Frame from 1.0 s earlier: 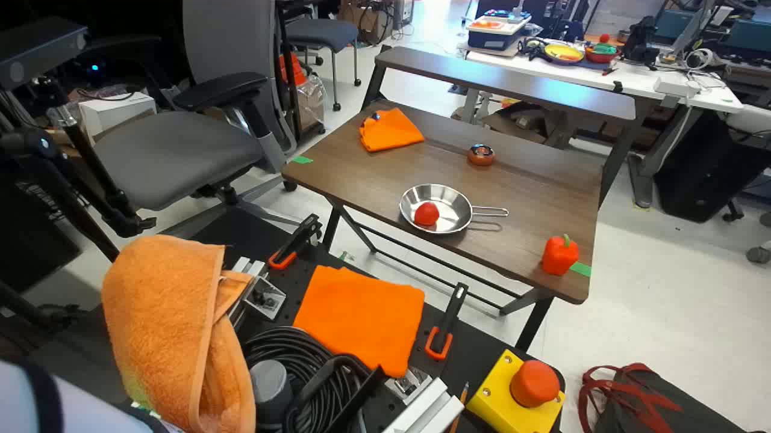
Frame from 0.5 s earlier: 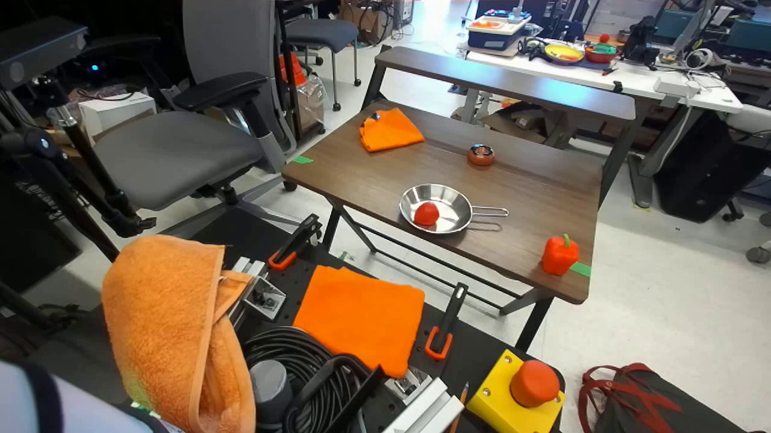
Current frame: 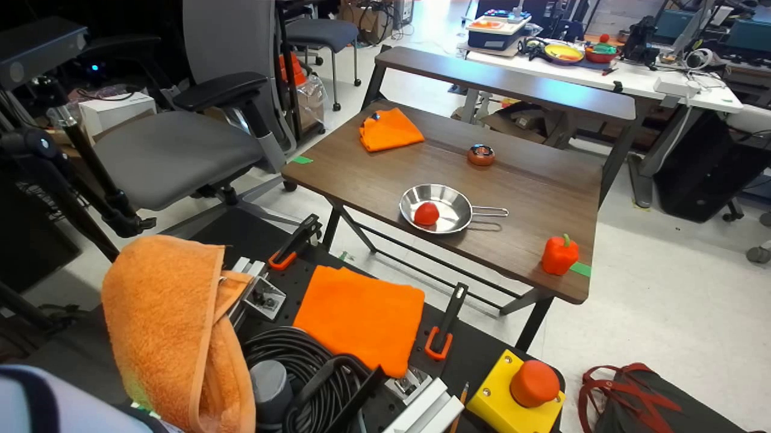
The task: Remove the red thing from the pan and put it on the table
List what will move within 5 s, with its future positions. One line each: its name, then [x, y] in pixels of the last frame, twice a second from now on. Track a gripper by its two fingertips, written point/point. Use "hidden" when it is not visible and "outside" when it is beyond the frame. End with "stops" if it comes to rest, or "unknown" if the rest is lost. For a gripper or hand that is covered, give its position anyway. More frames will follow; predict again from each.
red toy strawberry: [426, 214] [426, 214] [426, 214] [426, 214] [426, 214] [426, 214] [426, 214] [426, 214] [424, 212] [435, 191] [508, 140]
gripper: outside [422, 45]/[348, 11] [452, 109]/[397, 83] [456, 136]/[412, 113] [447, 159]/[409, 137] [442, 188]/[408, 168] [446, 205]/[414, 185] [447, 213]/[416, 192] [437, 219]/[419, 205] [437, 206]/[425, 194] [518, 142]/[507, 126]

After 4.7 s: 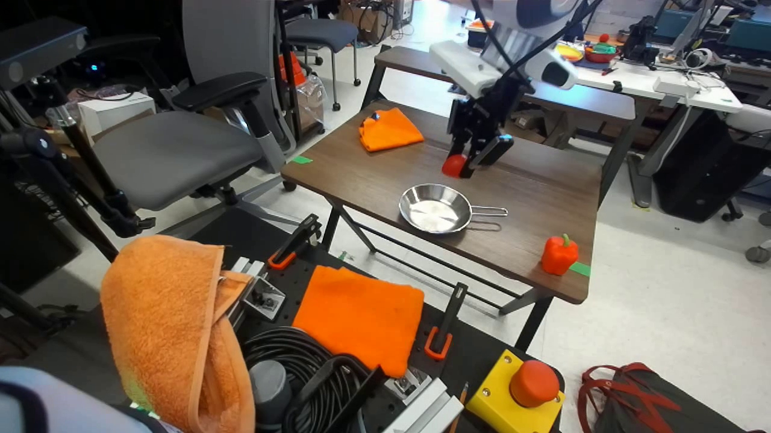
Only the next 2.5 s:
red toy strawberry: [455, 166] [555, 116] [560, 139] [557, 157] [541, 170] [530, 178]
gripper: [463, 177]/[452, 164] [566, 126]/[553, 110] [571, 152]/[561, 139] [565, 170]/[558, 158] [545, 179]/[539, 168] [532, 190]/[526, 179]

